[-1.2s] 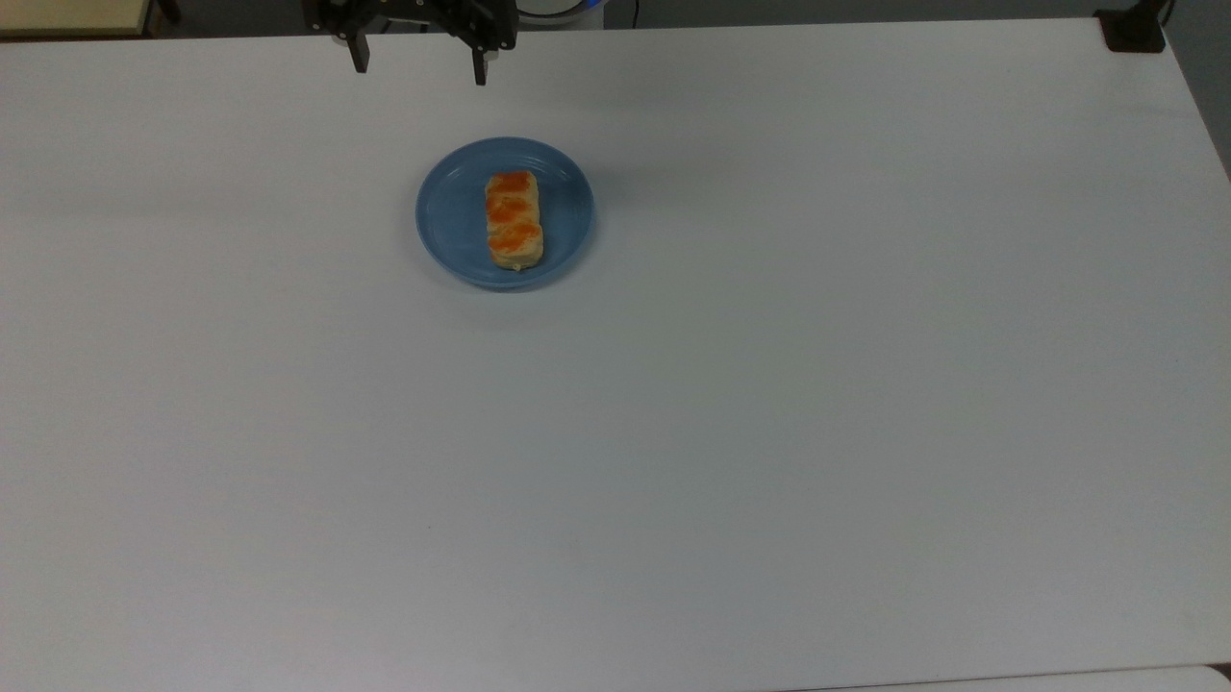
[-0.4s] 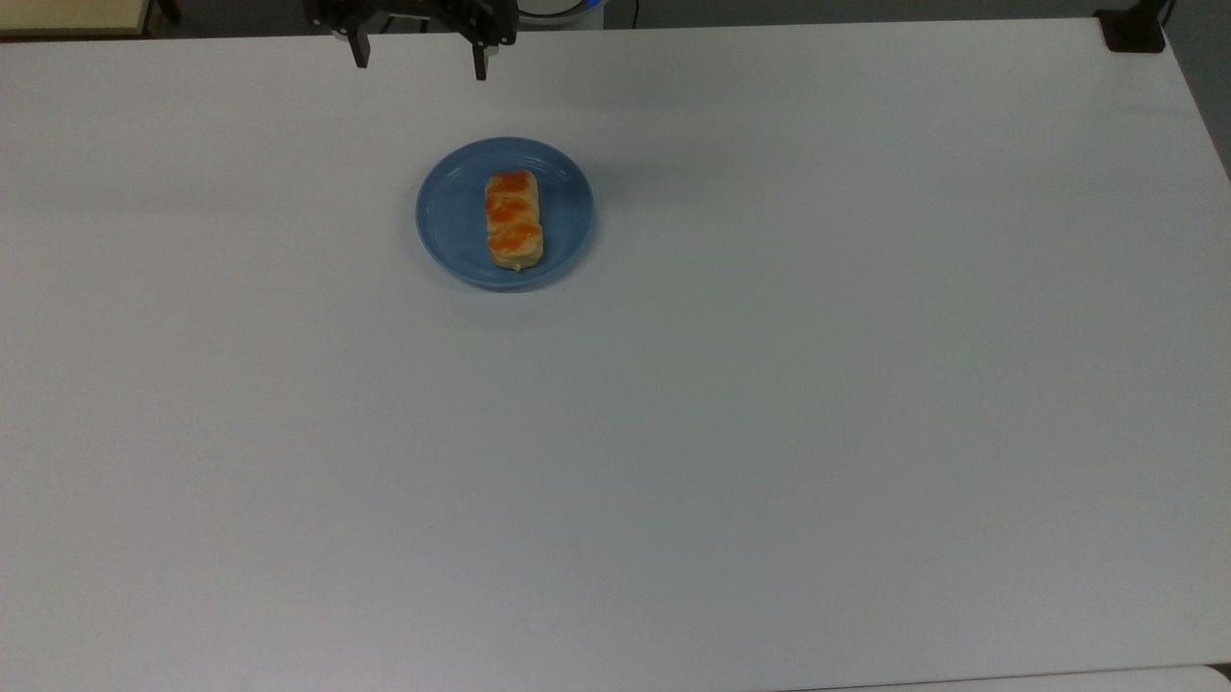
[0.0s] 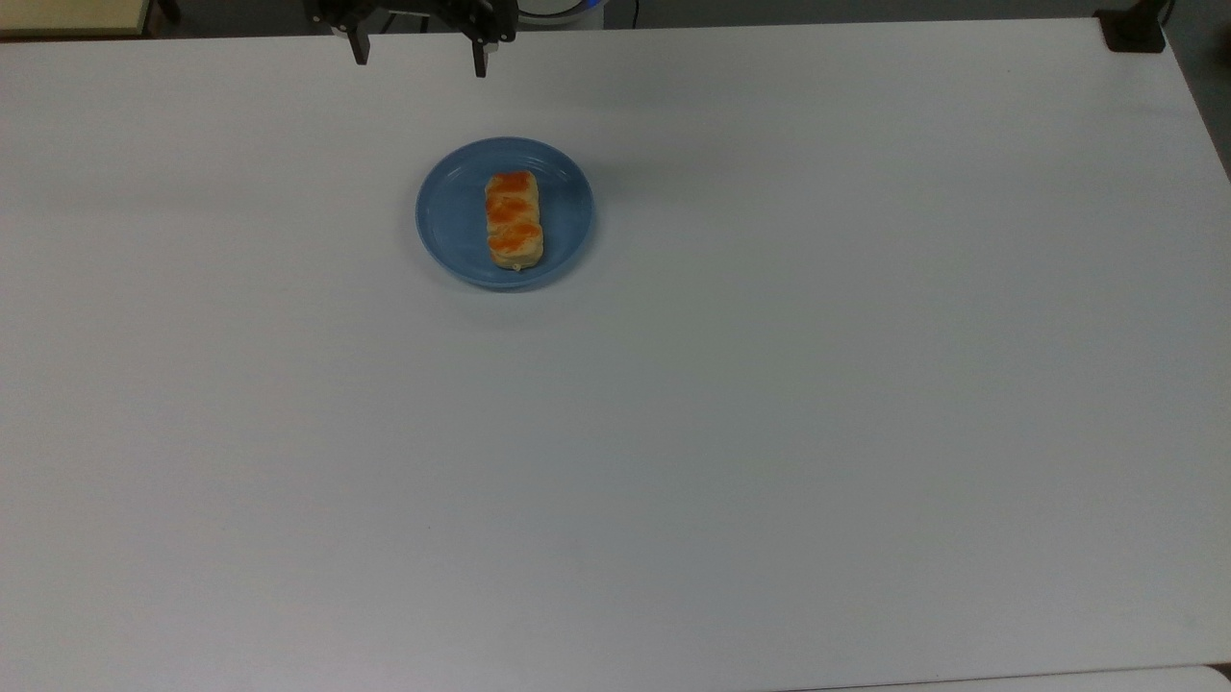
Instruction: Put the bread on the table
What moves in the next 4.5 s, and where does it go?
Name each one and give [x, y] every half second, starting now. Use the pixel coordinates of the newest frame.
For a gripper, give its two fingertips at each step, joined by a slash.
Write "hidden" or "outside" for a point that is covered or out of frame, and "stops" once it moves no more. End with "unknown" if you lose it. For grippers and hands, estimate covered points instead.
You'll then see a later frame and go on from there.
toasted bread loaf: [514, 219] [514, 219] [514, 219] [514, 219] [514, 219] [512, 221] [471, 214] [349, 220] [334, 307] [343, 329]
gripper: [369, 57]/[474, 66] [368, 58]/[474, 65] [369, 59]/[475, 64] [399, 98]/[495, 96] [457, 175]/[537, 169] [469, 212]/[542, 210] [473, 201]/[517, 201] [314, 206]/[367, 212] [309, 292]/[367, 299] [281, 288]/[369, 299]

